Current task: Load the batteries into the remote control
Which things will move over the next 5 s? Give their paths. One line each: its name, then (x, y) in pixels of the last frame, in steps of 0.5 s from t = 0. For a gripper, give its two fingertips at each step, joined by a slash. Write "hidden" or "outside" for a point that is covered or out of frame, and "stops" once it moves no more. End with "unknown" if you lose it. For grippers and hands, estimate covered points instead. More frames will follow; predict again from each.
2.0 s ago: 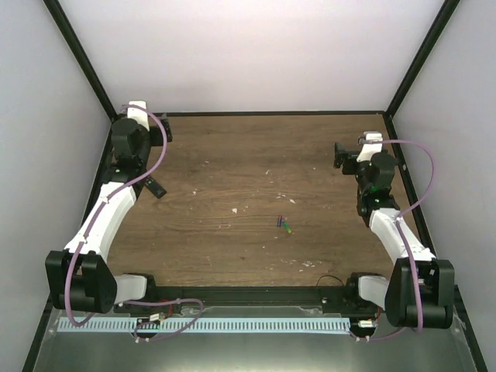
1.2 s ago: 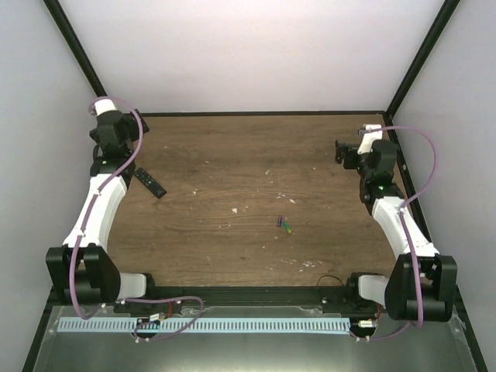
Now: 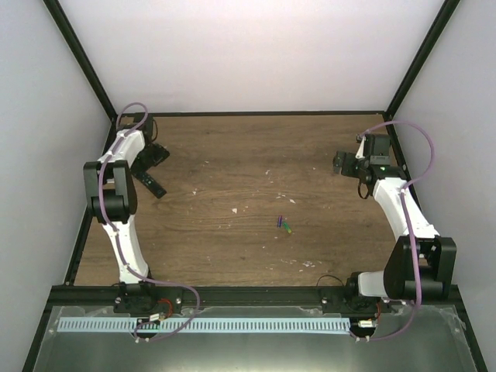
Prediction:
black remote control: (150, 183) (150, 183) (150, 183) (154, 181) (165, 180) (202, 166) (212, 175) stops
robot's left gripper: (140, 178)/(159, 162) (140, 182)/(159, 167) (141, 184)/(159, 171) (147, 180)/(154, 174) (158, 178)/(165, 172) (196, 162)/(204, 158) (206, 172)/(214, 168) (205, 173)/(213, 168) stops
robot's right gripper: (336, 160)/(366, 165) (335, 161)/(364, 167) (333, 162)/(361, 168) (331, 163)/(360, 168) (302, 160)/(326, 161) (252, 178)/(269, 176) (223, 185)/(238, 180) (209, 184)/(221, 180) (207, 183)/(214, 182) (208, 186)/(212, 185) (209, 186)/(211, 185)

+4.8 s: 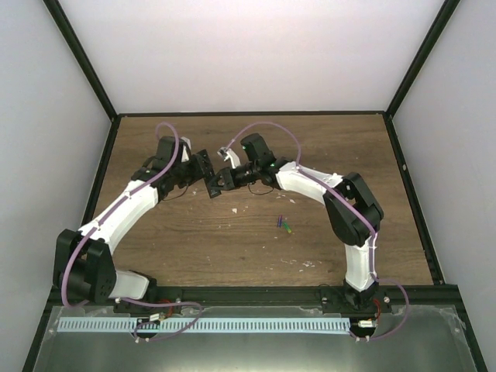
black remote control: (209, 174) (209, 173) (215, 174) (222, 170) (229, 165) (235, 162) (226, 172) (222, 176) (221, 176) (220, 176) (217, 175)
robot's left gripper: (203, 170)/(211, 166) (203, 170)/(211, 165) (193, 165)/(204, 157) (177, 153)/(184, 142) (197, 160)/(202, 148) (201, 167)/(205, 155) (203, 168)/(208, 156) (203, 168)/(208, 158) (205, 165)/(207, 163) stops
robot's right gripper: (208, 187)/(212, 186) (210, 186)/(212, 185) (217, 186)/(219, 185) (243, 171)/(245, 169) (251, 160)/(252, 158) (243, 166)/(245, 164) (236, 176)/(238, 174) (232, 178)/(233, 176) (230, 177)/(232, 175) (232, 179)/(233, 177) (229, 186)/(248, 165)

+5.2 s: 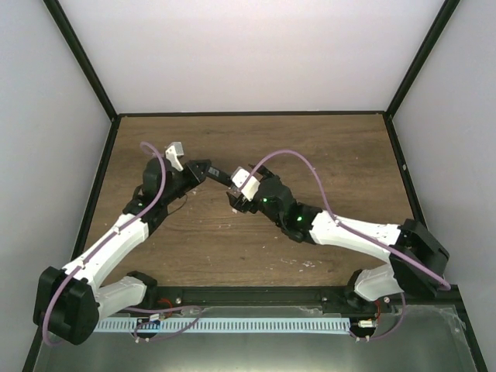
black remote control: (215, 174) (210, 179) (208, 181) (210, 178) (213, 176) (213, 173) (212, 170) (212, 168) (214, 167) (213, 164) (210, 164)
robot's left gripper: (208, 163)/(210, 162) (199, 166)/(201, 165) (200, 169)/(202, 168) (204, 164)/(206, 163) (206, 162)/(209, 161) (206, 160)/(209, 159) (205, 157)/(207, 156) (205, 156)/(207, 155) (206, 155)/(208, 153) (205, 150)/(207, 149) (202, 149)/(204, 148)
robot's right gripper: (230, 190)/(250, 165) (254, 180)/(276, 163) (271, 170)/(288, 169) (275, 179)/(288, 179) (278, 182)/(291, 182) (277, 186)/(291, 186) (274, 181)/(287, 181) (277, 181)/(282, 181) (284, 182)/(284, 181) (305, 170)/(306, 170) (276, 181)/(295, 172)

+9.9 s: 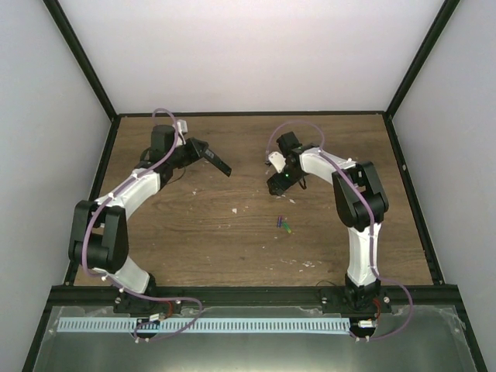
robot's right gripper: (273, 191)/(289, 178) (272, 183)/(289, 176) (273, 177)/(292, 174) (273, 177)/(292, 172) (272, 172)/(292, 166) stops

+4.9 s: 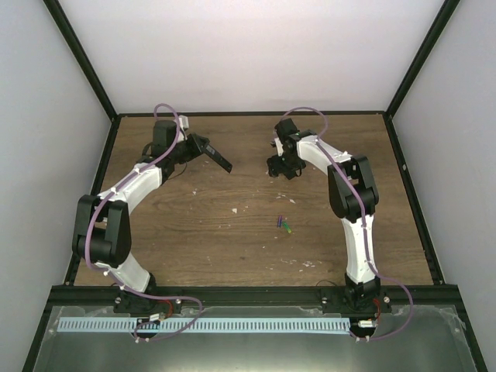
black remote control: (213, 154) (213, 155) (214, 155) (214, 155) (214, 155) (214, 155) (214, 155) (214, 155) (214, 156) (214, 156) (215, 184)
black battery cover: (288, 172) (288, 172) (288, 172) (288, 172) hidden hidden hidden hidden hidden (304, 187) (304, 187)
robot's left gripper: (205, 142)/(207, 141) (206, 144)/(208, 143) (206, 143)/(208, 142) (206, 143)/(208, 142) (206, 143)/(208, 142) (206, 143)/(208, 142) (206, 143)/(208, 142) (206, 143)/(208, 142) (207, 142)/(209, 141) (206, 144)/(208, 143) (208, 170)/(210, 169)
robot's right gripper: (273, 173)/(292, 167) (275, 173)/(291, 168) (278, 172)/(292, 168) (278, 174)/(292, 169) (278, 174)/(294, 170) (287, 170)/(298, 167) (294, 167)/(297, 167) (302, 172)/(304, 172) (299, 186)/(302, 187) (305, 191)/(317, 193) (295, 198)/(307, 197)

